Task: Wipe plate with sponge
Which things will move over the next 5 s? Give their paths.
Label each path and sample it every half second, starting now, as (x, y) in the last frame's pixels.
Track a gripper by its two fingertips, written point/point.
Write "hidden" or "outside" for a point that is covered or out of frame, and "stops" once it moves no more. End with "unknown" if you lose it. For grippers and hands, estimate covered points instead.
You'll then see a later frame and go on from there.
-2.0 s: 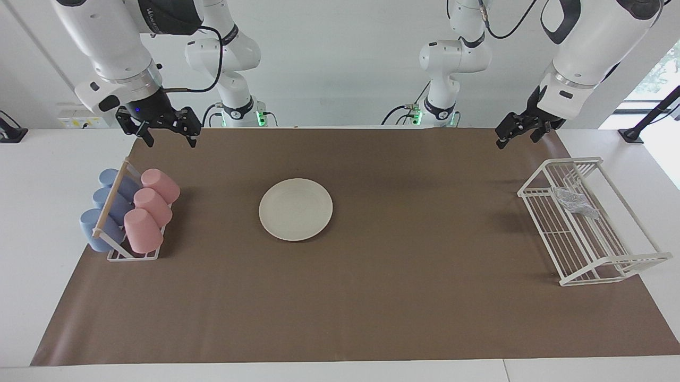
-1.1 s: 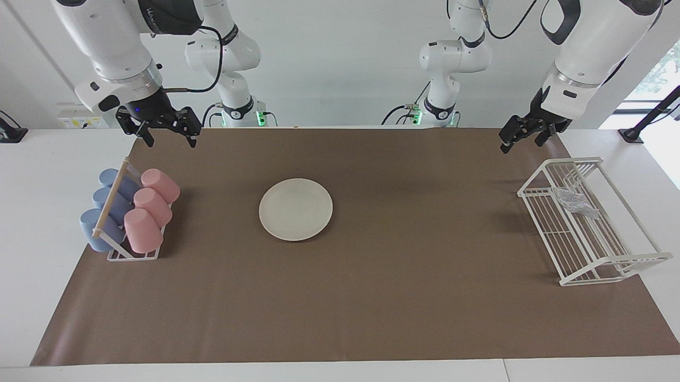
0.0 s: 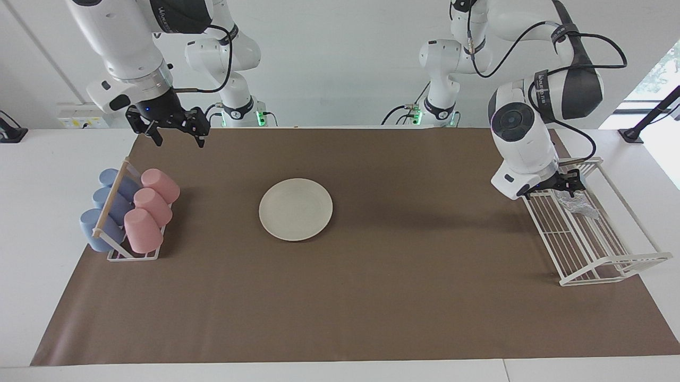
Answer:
silver mesh sponge: (576, 202) (576, 202) (576, 202) (576, 202) (578, 202) (562, 198) (496, 184) (433, 159) (392, 148) (362, 138) (353, 135)
robot's left gripper: (532, 196)/(573, 193) (548, 209)/(586, 196) (546, 209)/(580, 193) (547, 204)/(577, 190) (565, 197)/(567, 196) (559, 190)/(561, 189) (497, 174)/(499, 173) (440, 146)/(441, 147) (396, 136)/(396, 137) (368, 126)/(368, 127) (363, 123)/(363, 124)
robot's right gripper: (161, 144)/(201, 145) (163, 144)/(203, 145) (166, 143)/(205, 145) (166, 143)/(205, 145) (166, 143)/(205, 145) (170, 142)/(209, 144) (187, 138)/(224, 145) (220, 126)/(247, 143) (273, 110)/(288, 134) (308, 109)/(321, 132) (340, 111)/(348, 135)

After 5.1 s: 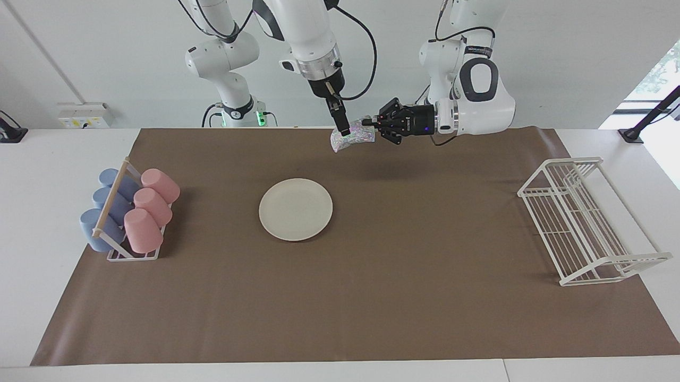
silver mesh sponge: (353, 135) (352, 135) (352, 135) (353, 136) (353, 133) (354, 132) (339, 148) (327, 188) (318, 196) (308, 199) (311, 199)
robot's left gripper: (363, 123)/(363, 124) (362, 123)/(362, 125) (362, 123)/(363, 125) (363, 123)/(363, 125) (363, 122)/(363, 123) (365, 110)/(367, 132) (369, 108)/(372, 136) (380, 121)/(387, 145) (408, 140)/(426, 154) (434, 149)/(458, 158) (441, 151)/(466, 159)
robot's right gripper: (340, 111)/(348, 136) (342, 111)/(350, 134) (342, 117)/(349, 139) (347, 125)/(352, 139) (351, 131)/(352, 134) (353, 130)/(354, 132) (326, 164)/(327, 166) (323, 190)/(324, 192) (315, 197)/(315, 198) (294, 206)/(295, 208) (284, 210)/(285, 212)

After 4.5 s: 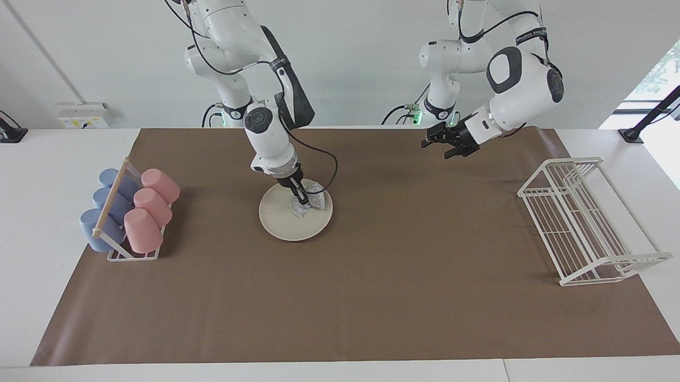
silver mesh sponge: (308, 199) (311, 199) (313, 199) (312, 201) (294, 210) (296, 210) (310, 204) (320, 198) (335, 184) (353, 167) (371, 150)
robot's left gripper: (433, 148)/(456, 158) (441, 151)/(466, 159) (441, 151)/(465, 159) (441, 152)/(466, 159) (441, 152)/(466, 160) (441, 152)/(466, 160) (441, 154)/(465, 160) (439, 154)/(463, 160) (418, 144)/(433, 156) (404, 132)/(409, 150) (399, 138)/(403, 155)
robot's right gripper: (295, 206)/(296, 207) (283, 210)/(285, 212) (303, 203)/(304, 204) (311, 202)/(312, 204) (284, 213)/(285, 215) (287, 212)/(288, 213) (308, 203)/(309, 204) (322, 195)/(322, 197) (349, 160)/(350, 162) (374, 144)/(375, 146) (374, 144)/(375, 147)

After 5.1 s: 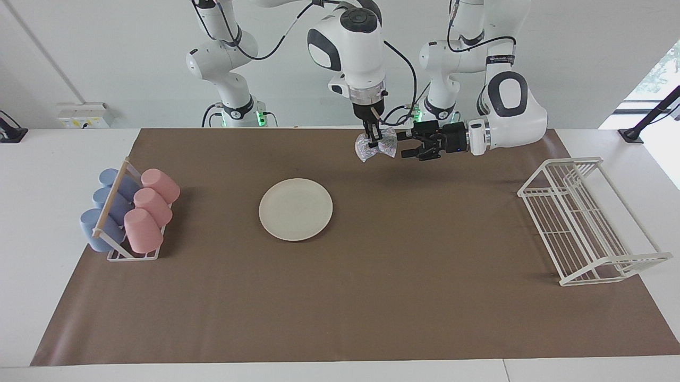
silver mesh sponge: (376, 145) (376, 145) (375, 145) (375, 145) (379, 152) (385, 161) (414, 168) (454, 175) (495, 165) (549, 165) (575, 186)
robot's left gripper: (397, 137)/(401, 154) (389, 137)/(393, 150) (388, 144)/(389, 145) (388, 144)/(389, 145) (392, 150)/(392, 150) (395, 162)/(395, 162) (413, 168)/(414, 168) (455, 168)/(457, 168) (501, 158)/(502, 158) (538, 166)/(539, 166) (568, 194)/(569, 194)
robot's right gripper: (374, 145)/(375, 147) (374, 145)/(374, 147) (373, 145)/(374, 147) (368, 141)/(375, 153) (324, 142)/(349, 158) (258, 134)/(288, 144) (204, 142)/(238, 144) (174, 145)/(210, 145) (150, 141)/(188, 141) (134, 152)/(173, 152) (134, 152)/(173, 153)

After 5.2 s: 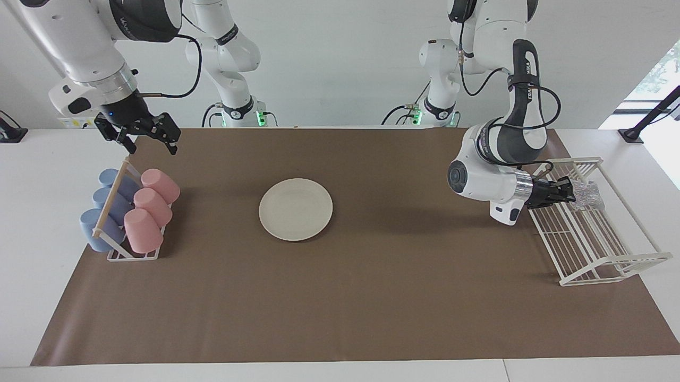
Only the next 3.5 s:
robot's left gripper: (571, 200)/(572, 199) (566, 206)/(567, 205) (561, 211)/(573, 205) (549, 216)/(580, 199) (545, 203)/(582, 187) (532, 169)/(564, 155) (510, 144)/(541, 137) (495, 149)/(526, 144)

